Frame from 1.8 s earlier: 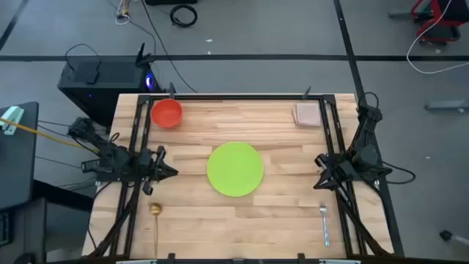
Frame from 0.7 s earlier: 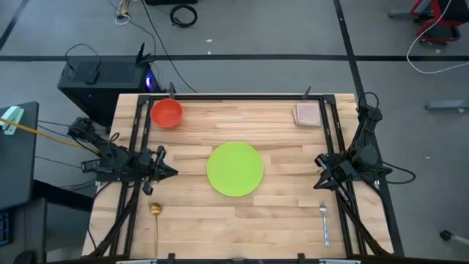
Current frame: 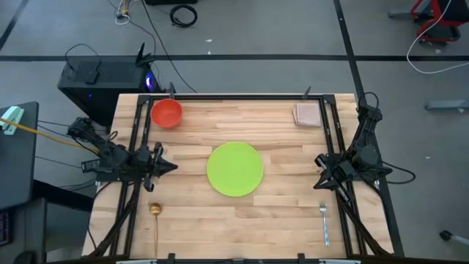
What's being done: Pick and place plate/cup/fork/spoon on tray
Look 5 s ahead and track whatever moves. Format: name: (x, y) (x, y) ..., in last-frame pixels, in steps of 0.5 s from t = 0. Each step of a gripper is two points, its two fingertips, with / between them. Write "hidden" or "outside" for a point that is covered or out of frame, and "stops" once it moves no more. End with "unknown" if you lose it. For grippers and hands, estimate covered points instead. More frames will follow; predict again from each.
red bowl: (166, 113) (166, 113) (166, 113) (166, 113) (166, 113) (166, 113) (166, 114) (169, 114) (172, 114) (195, 122) (222, 138)
robot's left gripper: (177, 166)/(177, 166) (175, 148)/(175, 149) (168, 135)/(168, 135) (168, 133)/(168, 133) (176, 121)/(177, 122) (174, 119)/(179, 121) (176, 120)/(182, 122) (181, 122)/(184, 124) (185, 123)/(185, 123) (209, 128)/(210, 129) (228, 158)/(228, 158)
robot's right gripper: (313, 188)/(313, 188) (313, 188)/(313, 188) (313, 188)/(313, 188) (313, 188)/(312, 187) (311, 175)/(311, 175) stops

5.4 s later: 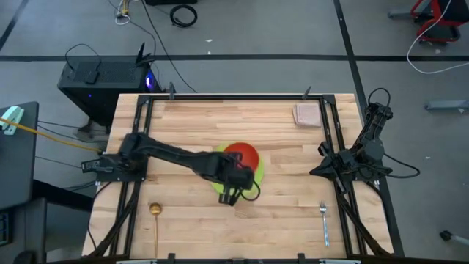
red bowl: (241, 159) (238, 167) (236, 168) (234, 166) (232, 163) stops
robot's left gripper: (239, 181)/(238, 181) (236, 194)/(236, 194) (233, 181)/(233, 181) (233, 179)/(233, 181) (233, 176)/(232, 183) (235, 174)/(234, 181) (213, 172)/(215, 179) (189, 193)/(194, 199) (157, 209)/(162, 212) (155, 227)/(160, 228) (155, 228)/(160, 230)

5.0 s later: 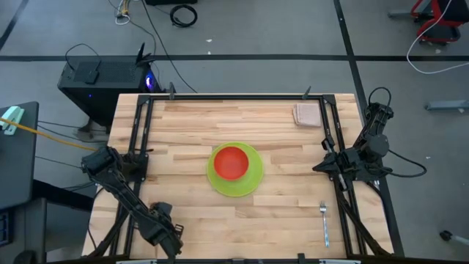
gold spoon: (155, 228) (155, 228) (155, 228) (155, 228) (155, 228) hidden hidden hidden hidden (192, 182) (211, 171)
robot's left gripper: (155, 228)/(160, 230) (155, 227)/(160, 228) (151, 226)/(156, 227) (154, 228)/(157, 229) (156, 228)/(160, 229) (158, 228)/(159, 229) (159, 224)/(160, 224) (165, 213)/(165, 213) (169, 200)/(169, 201) (189, 181)/(190, 181) (212, 166)/(213, 166)

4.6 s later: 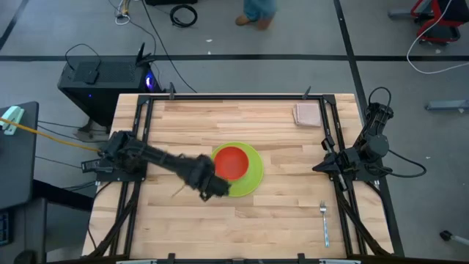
gold spoon: (192, 182) (214, 170) (224, 164) (225, 165) stops
robot's left gripper: (192, 177)/(193, 178) (214, 167)/(214, 167) (218, 166)/(218, 167) (219, 168)/(220, 169) (219, 168)/(220, 169) (219, 165)/(220, 168) (219, 162)/(221, 166) (220, 155)/(220, 155) (216, 159)/(216, 160) (204, 166)/(204, 166) (202, 171)/(202, 171)
robot's right gripper: (312, 170)/(312, 169) (312, 170)/(312, 170) (311, 171)/(311, 170) (311, 171)/(311, 171) (311, 171)/(311, 171) (311, 171)/(311, 171) (311, 171)/(311, 170) (310, 172)/(310, 172) (301, 177)/(301, 177) (298, 195)/(298, 195) (307, 210)/(307, 210)

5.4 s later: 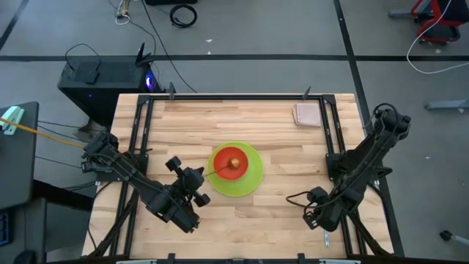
fork with light blue handle: (325, 224) (325, 224) (325, 224) (325, 224) (323, 225) (319, 227) (315, 227) (312, 221) (308, 216) (302, 209) (285, 186)
robot's right gripper: (320, 219)/(320, 219) (319, 217)/(324, 215) (323, 218)/(328, 216) (322, 220)/(327, 218) (319, 222)/(324, 220) (311, 222)/(313, 221) (312, 220)/(312, 220) (308, 215)/(308, 215) (305, 213)/(306, 213) (302, 204)/(302, 204) (285, 183)/(286, 183)

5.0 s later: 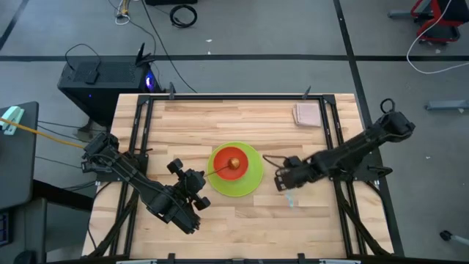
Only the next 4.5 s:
fork with light blue handle: (286, 187) (274, 168) stops
robot's left gripper: (204, 172)/(204, 172) (204, 172)/(204, 172) (204, 172)/(204, 172) (203, 172)/(204, 173) (203, 175)/(203, 175) (197, 168)/(197, 168) (197, 161)/(198, 161) (221, 164)/(221, 164) (221, 141)/(221, 141) (197, 133)/(197, 133)
robot's right gripper: (287, 184)/(288, 184) (275, 164)/(275, 164) (272, 164)/(272, 164) (270, 164)/(273, 164) (269, 159)/(270, 159) (273, 153)/(273, 153) (296, 173)/(295, 173) (313, 169)/(313, 169) (318, 165)/(318, 165) (318, 166)/(318, 165)

